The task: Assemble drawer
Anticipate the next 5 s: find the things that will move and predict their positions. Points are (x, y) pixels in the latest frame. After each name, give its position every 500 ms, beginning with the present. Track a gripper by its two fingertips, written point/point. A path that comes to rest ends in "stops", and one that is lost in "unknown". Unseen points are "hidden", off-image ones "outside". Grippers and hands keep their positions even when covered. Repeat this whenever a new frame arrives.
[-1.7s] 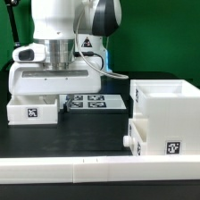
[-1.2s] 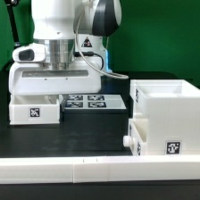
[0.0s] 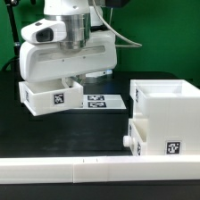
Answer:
white drawer with round knob: (52, 97) (55, 103) (63, 107) (70, 111) (76, 113) (91, 114) (96, 116) (100, 118) (107, 119) (114, 120) (115, 121)
gripper: (71, 95)/(73, 95) (68, 98)/(69, 98) (65, 100)/(66, 100) (68, 107)/(68, 106) (69, 108)/(69, 107) (86, 109)/(86, 108) (87, 111)/(87, 110) (92, 113)/(92, 113) (100, 114)/(100, 114) (108, 115)/(108, 114) (108, 115)/(108, 115)

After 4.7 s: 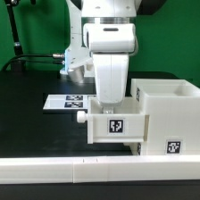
white drawer with round knob: (115, 121) (116, 121) (117, 122) (118, 122) (121, 121) (122, 122) (123, 122) (123, 122) (124, 122) (126, 121) (129, 120)
gripper: (107, 116)/(107, 115) (108, 115)/(107, 115) (108, 116)/(108, 116) (107, 117)/(107, 117) (111, 116)/(110, 115) (112, 116)/(112, 115) (113, 108)/(109, 100) (89, 99)/(86, 86) (74, 106)/(71, 92) (57, 118)/(57, 101) (76, 119)/(77, 101)

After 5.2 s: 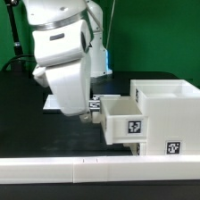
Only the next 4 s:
white drawer with round knob: (129, 120) (140, 120) (150, 119) (159, 119) stops
gripper: (83, 119)/(84, 100) (107, 119)/(108, 100) (122, 121)/(124, 101) (110, 113)/(115, 94) (100, 85)/(108, 70) (99, 87)/(107, 72) (97, 78)/(109, 64) (95, 70)/(108, 58) (95, 69)/(109, 57)

